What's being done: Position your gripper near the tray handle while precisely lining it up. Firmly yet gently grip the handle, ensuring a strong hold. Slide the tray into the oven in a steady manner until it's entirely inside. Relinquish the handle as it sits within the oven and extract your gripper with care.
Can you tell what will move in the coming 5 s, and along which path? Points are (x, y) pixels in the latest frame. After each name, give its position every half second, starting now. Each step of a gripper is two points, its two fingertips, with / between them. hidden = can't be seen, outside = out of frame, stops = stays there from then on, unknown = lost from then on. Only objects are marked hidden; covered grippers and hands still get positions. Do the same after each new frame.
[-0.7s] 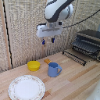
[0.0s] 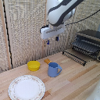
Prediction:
gripper: (57, 40)/(49, 43) (61, 39)/(54, 44) (66, 39)/(60, 44) (72, 40)/(66, 46) (76, 42)/(70, 48) (80, 44)/(75, 50) (82, 45)/(77, 51) (83, 46)/(77, 52) (82, 48)/(77, 53) (81, 50)/(79, 52) (81, 50)/(80, 50)

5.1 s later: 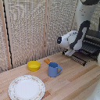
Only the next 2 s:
gray metal baking tray: (87, 45) (91, 43) (93, 43) (94, 42) (95, 42)
gripper: (81, 49)/(80, 50) (84, 47)/(84, 47) (86, 47)/(85, 47) (89, 46)/(88, 46) (89, 45)/(86, 47)

